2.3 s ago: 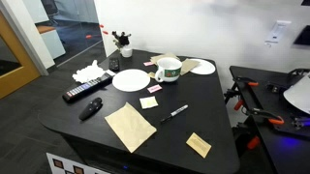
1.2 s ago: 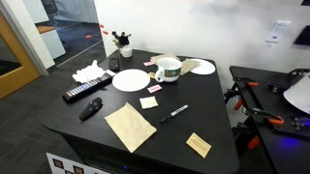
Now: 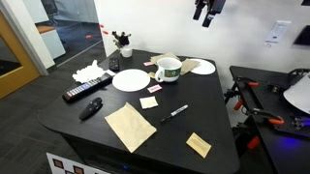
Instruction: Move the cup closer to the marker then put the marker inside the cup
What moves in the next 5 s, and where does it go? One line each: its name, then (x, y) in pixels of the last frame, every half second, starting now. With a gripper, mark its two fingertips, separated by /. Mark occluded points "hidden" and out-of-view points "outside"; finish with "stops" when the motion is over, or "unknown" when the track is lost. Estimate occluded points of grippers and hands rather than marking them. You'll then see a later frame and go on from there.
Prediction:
gripper: (195, 20)/(204, 27) (189, 37)/(196, 46) (186, 49)/(193, 58) (186, 49)/(193, 58) (184, 50)/(192, 60) (175, 53)/(184, 63) (171, 61)/(181, 70) (172, 70)/(181, 77) (174, 76)/(177, 79) (174, 77)/(176, 78) (176, 80)/(178, 81)

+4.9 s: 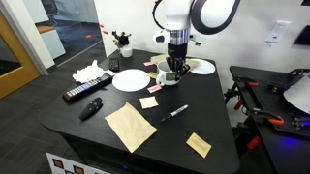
white cup with green pattern: (169, 73) (172, 78) (175, 82) stops
gripper: (176, 80)/(177, 81) (180, 86)/(182, 87) (184, 90)/(189, 94) (183, 87)/(198, 96) (182, 73)/(198, 85) (181, 65)/(199, 78) (177, 64)/(196, 78) (174, 69)/(194, 83) (167, 78)/(188, 91) (162, 88)/(181, 101) (163, 100)/(183, 112)

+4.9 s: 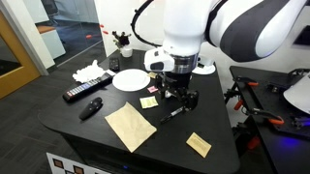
black and grey marker: (174, 114) (174, 114) (174, 114) (174, 114) (174, 115) (174, 116) (174, 105) (175, 90) (175, 78) (175, 72) (176, 75)
gripper: (163, 99)/(183, 112) (163, 100)/(182, 112) (164, 103)/(184, 115) (167, 112)/(182, 121) (171, 118)/(175, 120) (171, 119)/(174, 121) (167, 111)/(170, 113) (171, 93)/(174, 95) (171, 80)/(174, 82) (170, 75)/(173, 77) (169, 73)/(172, 75)

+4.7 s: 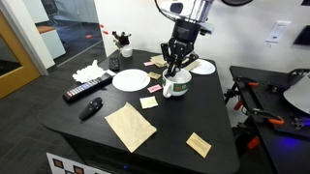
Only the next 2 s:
black and grey marker: (175, 71) (176, 78) (176, 83) stops
gripper: (169, 74)/(172, 76) (169, 73)/(173, 75) (165, 71)/(180, 79) (162, 68)/(183, 78) (164, 57)/(187, 68)

